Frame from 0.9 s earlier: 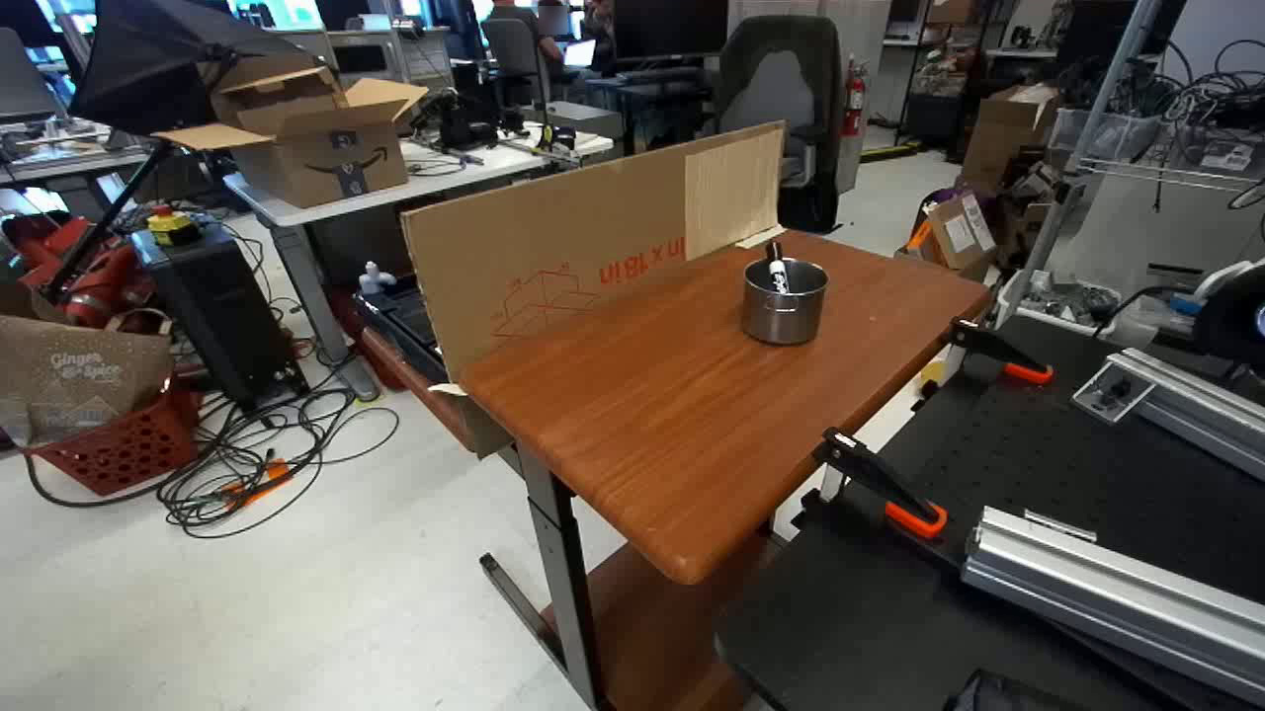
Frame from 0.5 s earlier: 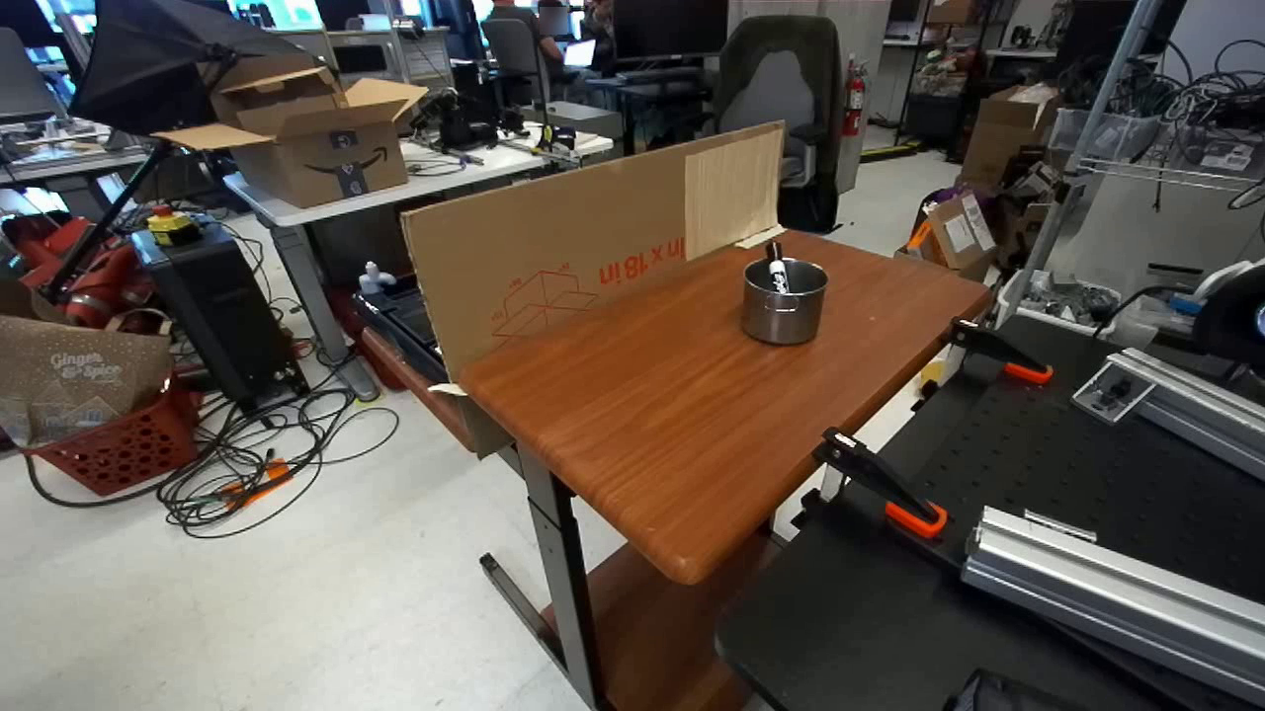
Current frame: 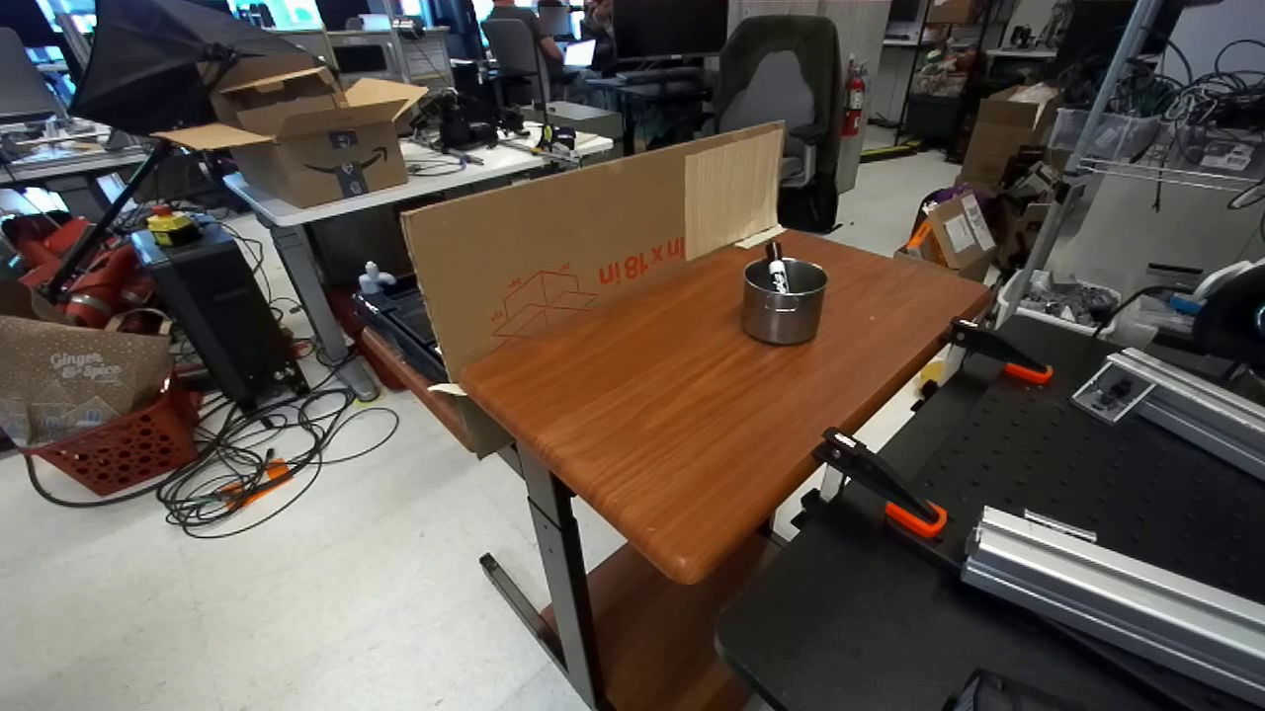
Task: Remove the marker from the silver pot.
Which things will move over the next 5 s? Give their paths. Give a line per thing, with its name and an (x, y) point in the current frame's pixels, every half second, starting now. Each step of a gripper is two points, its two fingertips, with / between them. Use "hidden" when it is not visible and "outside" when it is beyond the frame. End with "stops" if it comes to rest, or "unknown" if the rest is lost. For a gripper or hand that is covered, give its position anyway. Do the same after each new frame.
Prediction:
black and white marker: (779, 284) (779, 284) (779, 284) (779, 284) (779, 284) (779, 284) (779, 284) (779, 284) (774, 272) (765, 233) (765, 180)
gripper: (1200, 1)/outside (983, 117)/(930, 109) (939, 123)/(871, 114) (926, 149)/(855, 138) (875, 185)/(804, 175) (840, 216)/(771, 209) (818, 237)/(749, 230) (791, 254)/(756, 251) (778, 250)/(764, 248) (760, 195)/(745, 192) (762, 119)/(749, 111)

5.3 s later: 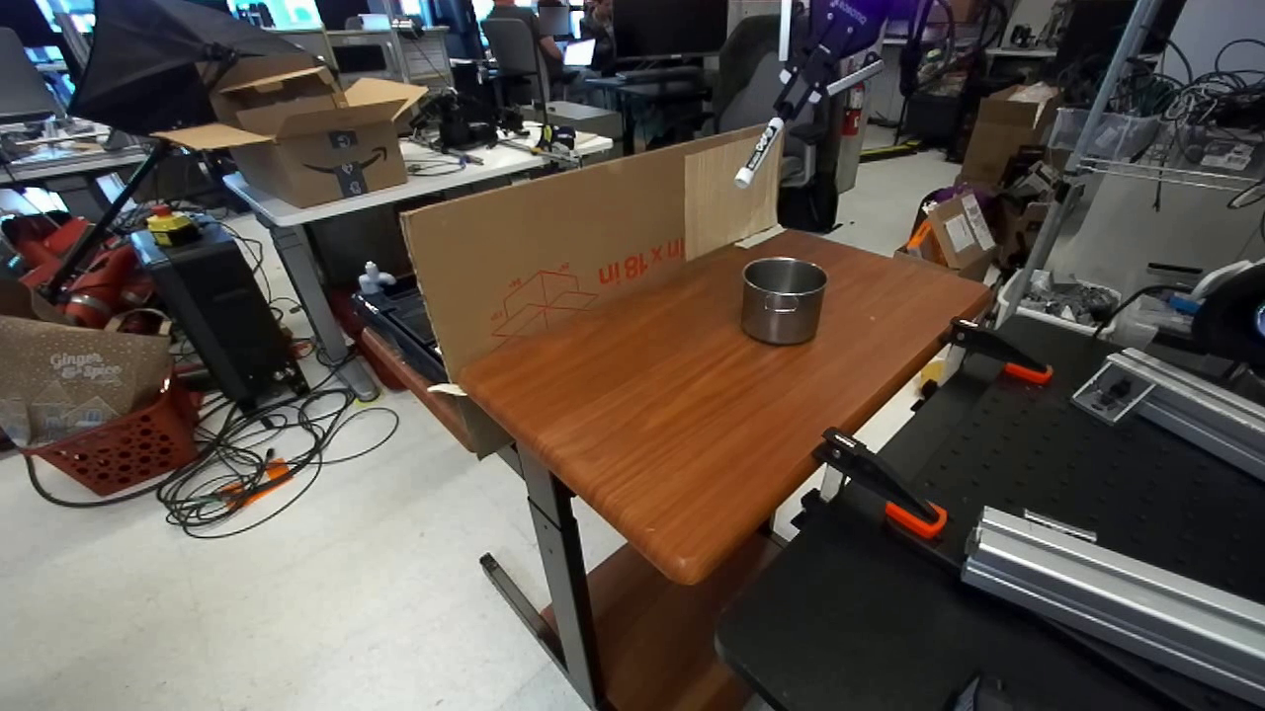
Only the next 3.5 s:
black and white marker: (765, 144) (782, 190) (778, 235) (767, 251) (764, 260) hidden hidden hidden
gripper: (791, 121)/(778, 113) (809, 175)/(796, 167) (803, 216)/(792, 210) (790, 237)/(779, 231) (786, 259)/(775, 254) (796, 265)/(779, 258) (816, 269)/(770, 252) (822, 266)/(769, 246)

